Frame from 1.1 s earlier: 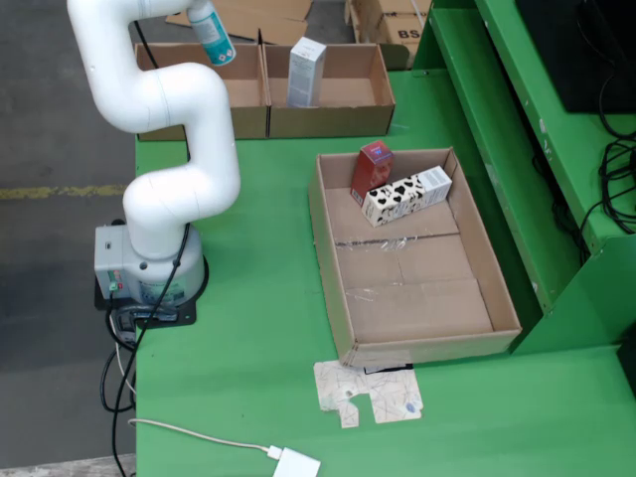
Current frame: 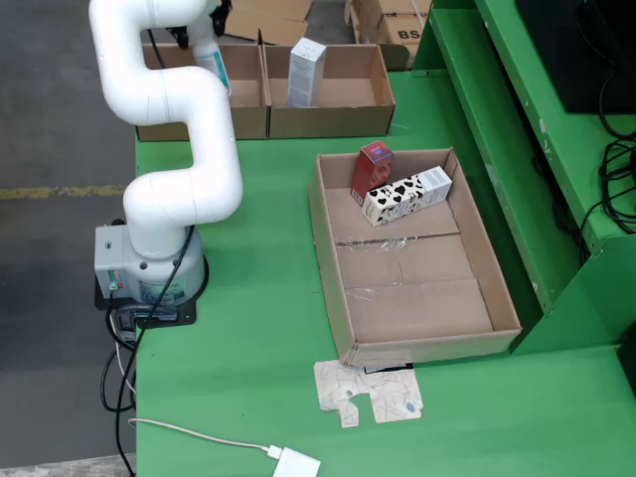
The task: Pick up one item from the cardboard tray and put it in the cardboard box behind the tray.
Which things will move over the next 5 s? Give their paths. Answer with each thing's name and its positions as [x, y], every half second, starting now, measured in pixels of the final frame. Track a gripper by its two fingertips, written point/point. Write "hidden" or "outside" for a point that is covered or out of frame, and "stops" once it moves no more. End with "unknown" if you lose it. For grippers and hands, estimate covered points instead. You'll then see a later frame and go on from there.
white and teal bottle: [210, 63] [206, 51] [206, 79] hidden hidden hidden hidden hidden hidden hidden hidden
black robot gripper: [184, 47]/[219, 35] [181, 31]/[218, 22] [185, 67]/[221, 60] [187, 77]/[219, 70] [188, 83]/[218, 77] [188, 83]/[218, 78] [184, 85]/[222, 79] [174, 88]/[232, 81] [162, 89]/[242, 81] stops

